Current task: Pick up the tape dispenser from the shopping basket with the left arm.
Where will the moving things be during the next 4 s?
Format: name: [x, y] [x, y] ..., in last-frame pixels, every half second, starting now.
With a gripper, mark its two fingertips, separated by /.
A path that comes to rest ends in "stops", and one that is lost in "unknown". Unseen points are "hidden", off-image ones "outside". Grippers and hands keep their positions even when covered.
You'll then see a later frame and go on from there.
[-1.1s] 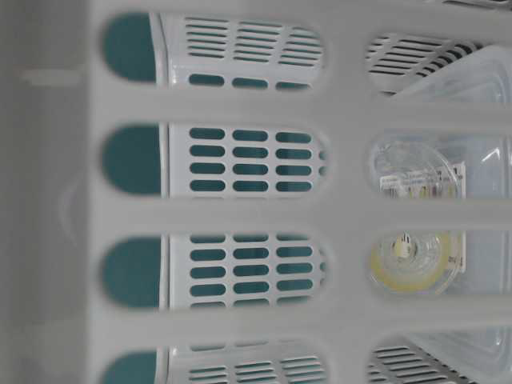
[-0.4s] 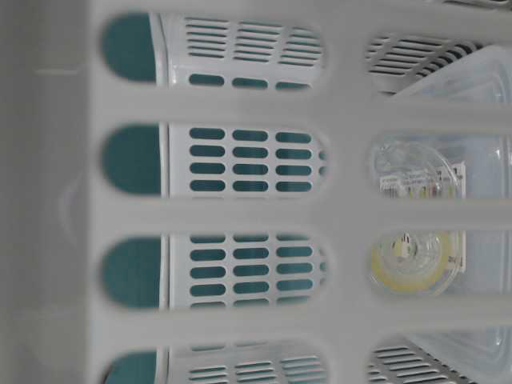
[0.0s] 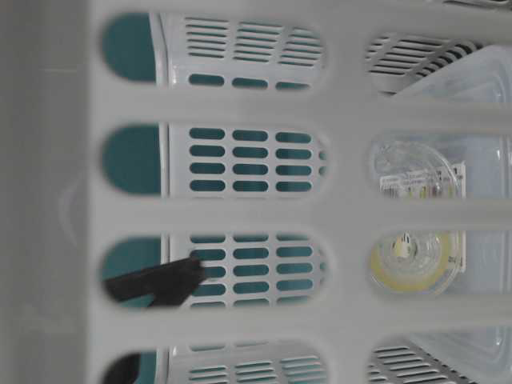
clear tape dispenser with yellow tape: [414, 222] [414, 222] [416, 221] [236, 204] [146, 222] [130, 227] [133, 228] stops
black robot gripper: [206, 274]/[200, 268] [328, 262]/[320, 255] [454, 278]/[436, 264] [265, 250]/[255, 245] [167, 276]/[160, 260] [149, 283]/[143, 265] [153, 285]/[146, 266] stops

